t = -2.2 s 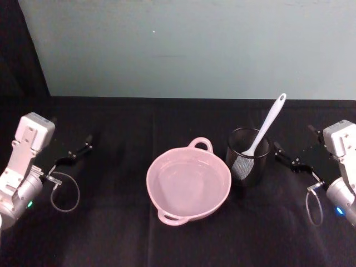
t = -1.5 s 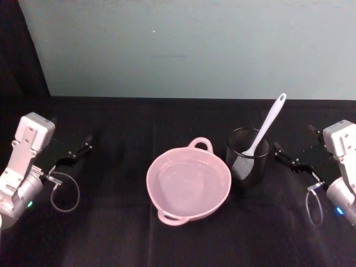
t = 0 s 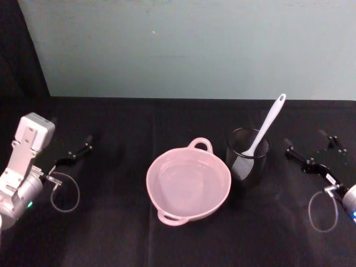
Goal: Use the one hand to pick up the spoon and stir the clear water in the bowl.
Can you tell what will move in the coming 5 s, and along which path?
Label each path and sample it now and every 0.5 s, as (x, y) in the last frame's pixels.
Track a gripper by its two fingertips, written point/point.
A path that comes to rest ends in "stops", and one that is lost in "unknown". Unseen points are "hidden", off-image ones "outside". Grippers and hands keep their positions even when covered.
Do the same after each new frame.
light gray silicone spatula: (260, 136) (260, 136) (260, 136) (260, 136) (260, 132) (261, 126) (258, 107) (258, 94) (258, 90) (249, 93) (203, 111)
robot's right gripper: (286, 145)/(319, 135) (269, 129)/(291, 131) (264, 111)/(278, 121) (262, 108)/(274, 116) (266, 111)/(272, 114) (269, 103)/(272, 103) (260, 84)/(264, 82) (260, 66)/(264, 64) (260, 67)/(263, 64) (259, 67)/(263, 65) (198, 87)/(202, 84)

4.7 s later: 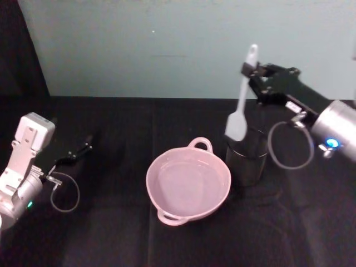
light gray silicone spatula: (243, 94) (188, 123) (176, 149) (171, 150) (172, 152) (173, 153) (180, 146) (197, 139) (178, 150) (168, 153) (194, 142)
robot's right gripper: (244, 70)/(248, 68) (180, 105)/(183, 102) (172, 132)/(175, 128) (168, 127)/(171, 124) (196, 115)/(199, 112) (181, 133)/(184, 130) (166, 129)/(169, 126) (195, 118)/(198, 116) (182, 135)/(185, 132) (162, 134)/(166, 131) (192, 122)/(195, 119)

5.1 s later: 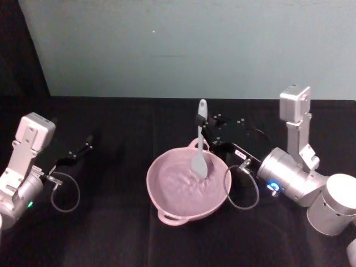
light gray silicone spatula: (201, 140) (193, 151) (171, 152) (178, 144) (195, 142) (187, 149) (172, 150) (190, 141) (199, 149) (165, 160) (176, 148)
robot's right gripper: (198, 120)/(202, 118) (189, 132)/(193, 129) (156, 137)/(159, 133) (171, 123)/(174, 120) (198, 120)/(201, 117) (175, 138)/(179, 135) (156, 135)/(159, 132) (185, 121)/(188, 119) (195, 129)/(199, 126) (159, 140)/(162, 137) (171, 124)/(175, 122)

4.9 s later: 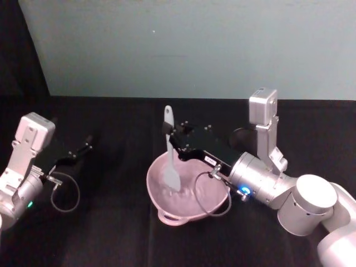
light gray silicone spatula: (170, 149) (201, 142) (190, 157) (182, 152) (180, 147) (196, 146) (175, 159) (163, 155) (175, 132) (187, 115) (209, 101)
robot's right gripper: (165, 128)/(168, 125) (198, 121)/(201, 119) (187, 137)/(190, 134) (157, 135)/(160, 133) (177, 124)/(181, 121) (197, 125)/(201, 122) (172, 142)/(175, 139) (152, 137)/(156, 134) (171, 111)/(175, 108) (187, 88)/(191, 85) (204, 80)/(207, 77)

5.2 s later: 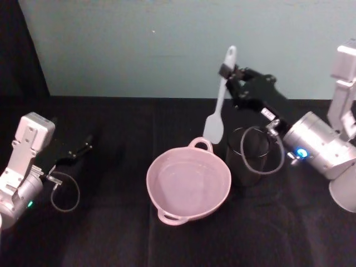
light gray silicone spatula: (221, 96) (252, 96) (256, 106) (254, 119) (253, 130) (253, 135) (256, 137) stops
robot's right gripper: (224, 71)/(228, 69) (262, 67)/(265, 66) (270, 80)/(273, 80) (262, 96)/(264, 96) (259, 104)/(261, 104) (259, 109)/(261, 109) (258, 113)/(266, 114) (258, 121)/(274, 122) (277, 134)/(304, 126) (288, 140)/(319, 128) (285, 148)/(316, 135)

